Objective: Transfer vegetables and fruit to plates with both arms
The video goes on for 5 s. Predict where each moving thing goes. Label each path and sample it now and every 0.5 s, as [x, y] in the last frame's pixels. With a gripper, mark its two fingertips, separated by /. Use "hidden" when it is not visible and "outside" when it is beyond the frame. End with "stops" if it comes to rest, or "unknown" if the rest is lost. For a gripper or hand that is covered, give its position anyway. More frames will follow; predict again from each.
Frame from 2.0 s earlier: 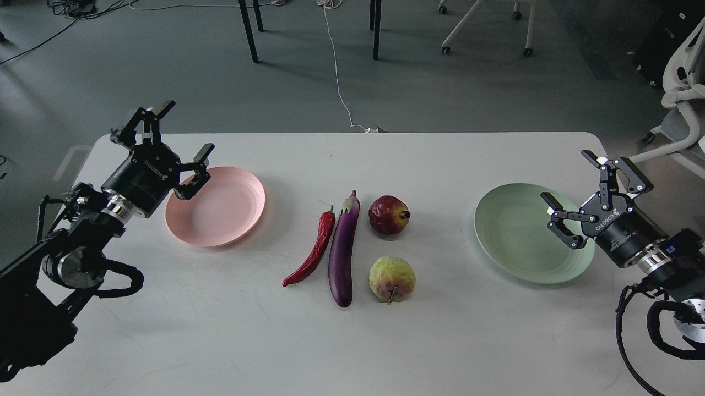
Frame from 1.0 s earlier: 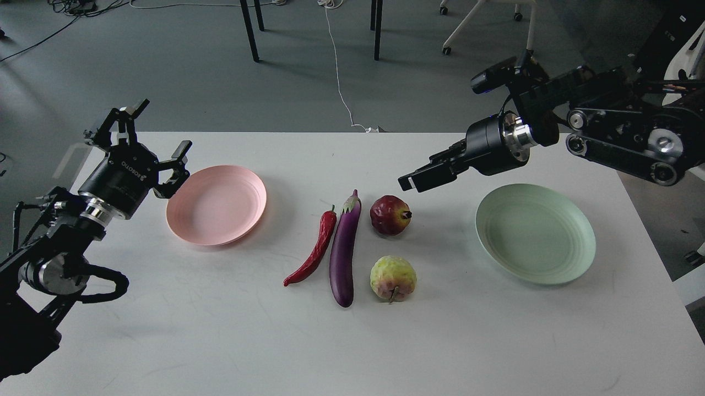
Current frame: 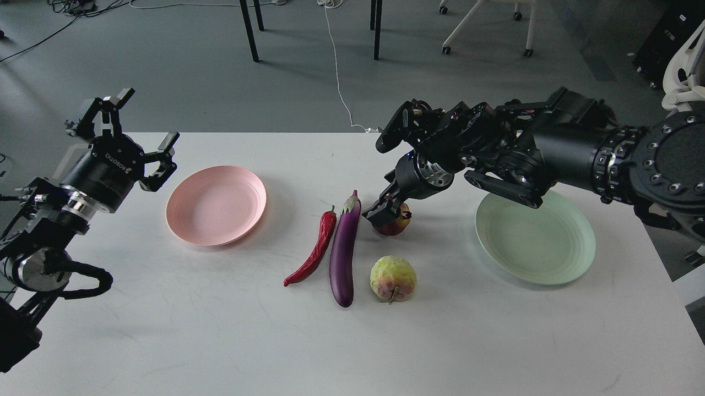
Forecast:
dark red pomegranate: [389, 216] [389, 215] [391, 206] [498, 180] [552, 197] [549, 212] [529, 230] [517, 239] stops
yellow-green round fruit: [392, 278] [392, 278] [392, 278] [392, 278] [392, 278] [392, 278] [392, 278] [392, 278] [392, 278] [391, 278] [401, 267]
robot's left gripper: [135, 91]/[179, 132] [134, 90]/[178, 130] [125, 82]/[171, 123] [121, 76]/[169, 117] [126, 83]/[175, 124] [114, 79]/[165, 121] [109, 80]/[160, 122] [97, 87]/[149, 129] [87, 95]/[140, 136] stops
robot's right gripper: [369, 218]/[390, 184] [378, 222]/[395, 195] [393, 214]/[401, 201] [487, 168]/[498, 156] [560, 210]/[574, 200] [546, 213]/[577, 191] [488, 175]/[517, 151] [400, 260]/[420, 227] [381, 277]/[399, 242] [381, 289]/[395, 260] [392, 271]/[400, 254]

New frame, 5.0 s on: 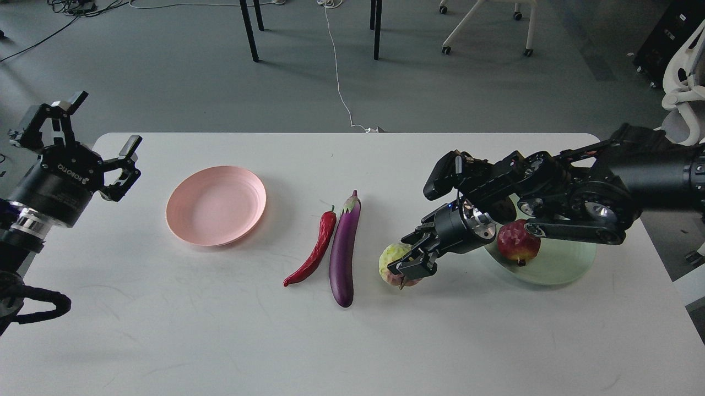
yellow-green round fruit: [401, 266] [515, 196] [553, 200] [549, 197] [563, 223] stops
robot's left gripper: [86, 95]/[139, 136] [87, 94]/[140, 135] [103, 96]/[151, 138] [99, 91]/[147, 135] [193, 109]/[208, 146] [342, 207]/[311, 189] [366, 223]/[329, 204] [382, 216]/[345, 198] [369, 210]/[335, 196] [361, 213]/[337, 203] [351, 216]/[345, 214]
robot's right gripper: [394, 267]/[403, 250] [513, 179]/[526, 163] [551, 205]/[576, 180] [529, 181]/[560, 157] [574, 63]/[565, 105] [615, 84]/[578, 126] [621, 84]/[583, 126] [621, 90]/[584, 132] [627, 95]/[590, 136] [630, 98]/[593, 139] [635, 96]/[597, 138]

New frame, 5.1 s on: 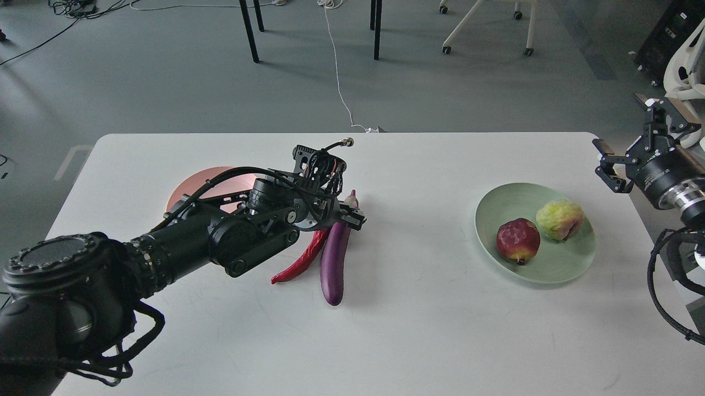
purple eggplant: [336, 249] [381, 197] [226, 191] [190, 207] [189, 204] [192, 209] stops
red chili pepper: [310, 250] [310, 250] [310, 250] [310, 250] [310, 250] [310, 250] [310, 250] [310, 250] [310, 249] [313, 247] [280, 198]
robot's left gripper: [351, 216]/[346, 213] [390, 166]/[385, 166] [244, 151]/[238, 150] [203, 175]/[193, 174] [203, 167]/[178, 167] [229, 155]/[199, 153] [329, 209]/[301, 192] [338, 234]/[307, 214] [330, 249]/[308, 236] [329, 242]/[323, 238] [289, 184]/[282, 184]
robot's right gripper: [635, 96]/[598, 137] [637, 96]/[600, 137] [633, 106]/[596, 146] [628, 113]/[592, 153] [627, 117]/[592, 157] [628, 116]/[593, 156] [631, 118]/[596, 158] stops

